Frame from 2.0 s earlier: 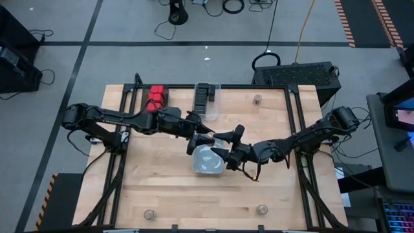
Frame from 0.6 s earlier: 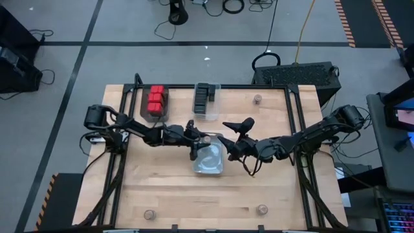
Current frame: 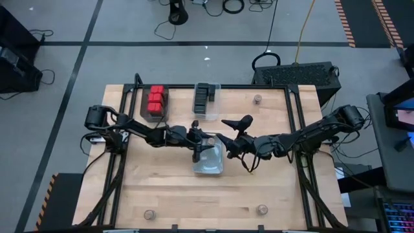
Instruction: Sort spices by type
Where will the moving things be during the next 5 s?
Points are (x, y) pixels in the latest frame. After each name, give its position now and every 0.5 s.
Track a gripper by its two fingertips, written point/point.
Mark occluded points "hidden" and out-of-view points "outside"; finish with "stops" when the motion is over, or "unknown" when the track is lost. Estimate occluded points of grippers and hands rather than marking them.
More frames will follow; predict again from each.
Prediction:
light blue-grey tray: (208, 153) (208, 153) (208, 153) (212, 150) (213, 148) (215, 146) (216, 144) (216, 144) (216, 144) (214, 146) (212, 148)
robot's left gripper: (214, 138)/(214, 145) (220, 141)/(221, 149) (219, 140)/(220, 147) (219, 137)/(220, 148) (219, 136)/(221, 148) (219, 134)/(221, 146) (205, 134)/(207, 147) (185, 129)/(188, 142) (184, 131)/(187, 144) (183, 138)/(185, 152) (182, 140)/(184, 154)
robot's right gripper: (218, 133)/(222, 121) (218, 133)/(222, 121) (218, 133)/(222, 121) (218, 133)/(222, 121) (218, 133)/(222, 121) (218, 132)/(223, 121) (229, 126)/(233, 115) (239, 127)/(239, 127) (239, 135)/(239, 135) (236, 146)/(236, 146) (229, 157)/(229, 157)

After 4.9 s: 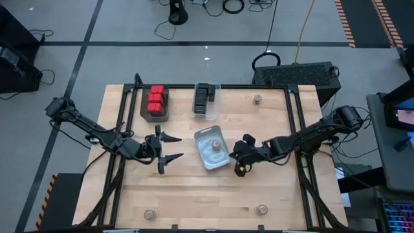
robot's left gripper: (183, 140)/(184, 154) (182, 141)/(184, 155) (182, 141)/(184, 155) (182, 141)/(184, 155) (182, 141)/(184, 155) (182, 142)/(184, 155) (182, 142)/(184, 155) (179, 142)/(180, 153) (179, 177)/(176, 190) (170, 207)/(171, 222) (153, 211)/(157, 224)
robot's right gripper: (230, 155)/(230, 155) (231, 148)/(231, 148) (229, 154)/(229, 154) (226, 161)/(226, 161) (227, 157)/(227, 157) (228, 157)/(228, 157) (226, 159)/(226, 159) (233, 152)/(233, 152) (238, 155)/(238, 155) (238, 154)/(238, 154) (238, 159)/(238, 159)

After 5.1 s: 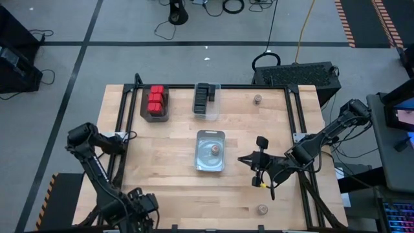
robot's left gripper: (150, 209)/(154, 223) (149, 206)/(152, 221) (152, 204)/(152, 219) (153, 205)/(151, 220) (150, 207)/(149, 221) (150, 208)/(147, 223) (151, 208)/(149, 222) (152, 208)/(150, 220) (151, 210)/(149, 219) (162, 203)/(160, 212) (195, 168)/(192, 177)

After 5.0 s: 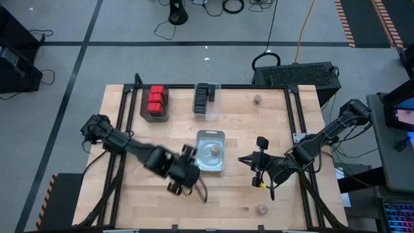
robot's left gripper: (195, 168)/(192, 177) (208, 137)/(206, 146) (213, 133)/(210, 141) (211, 135)/(208, 142) (212, 135)/(209, 142) (212, 137)/(209, 144) (212, 137)/(209, 144) (213, 135)/(208, 146) (213, 138)/(208, 149) (207, 155)/(203, 167) (244, 190)/(236, 204)
robot's right gripper: (239, 159)/(239, 159) (239, 159)/(239, 159) (238, 156)/(238, 156) (238, 152)/(238, 152) (237, 149)/(237, 149) (237, 149)/(237, 149) (237, 149)/(237, 149) (237, 149)/(237, 149) (239, 149)/(239, 149) (256, 158)/(256, 158) (266, 181)/(266, 181)

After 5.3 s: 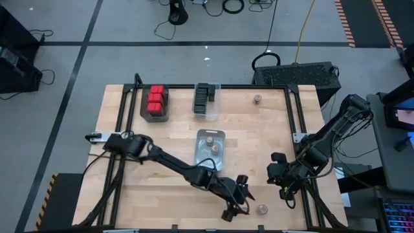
robot's left gripper: (255, 200)/(250, 214) (262, 201)/(258, 215) (264, 200)/(261, 215) (267, 206)/(265, 222) (268, 205)/(265, 220) (268, 204)/(265, 218) (267, 202)/(264, 216) stops

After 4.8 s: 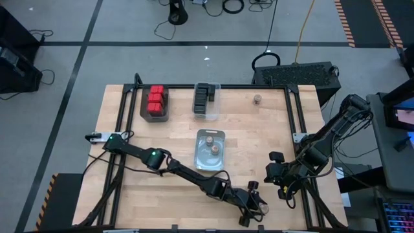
small spice jar: (263, 208) (256, 201) (229, 169) (212, 150) (211, 150) stops
robot's left gripper: (268, 206)/(265, 216) (260, 198)/(257, 207) (237, 166)/(236, 176) (208, 140)/(211, 148) (205, 138)/(209, 145) (209, 143)/(213, 150) stops
robot's right gripper: (265, 182)/(265, 182) (265, 182)/(265, 182) (264, 182)/(264, 182) (260, 176)/(260, 176) stops

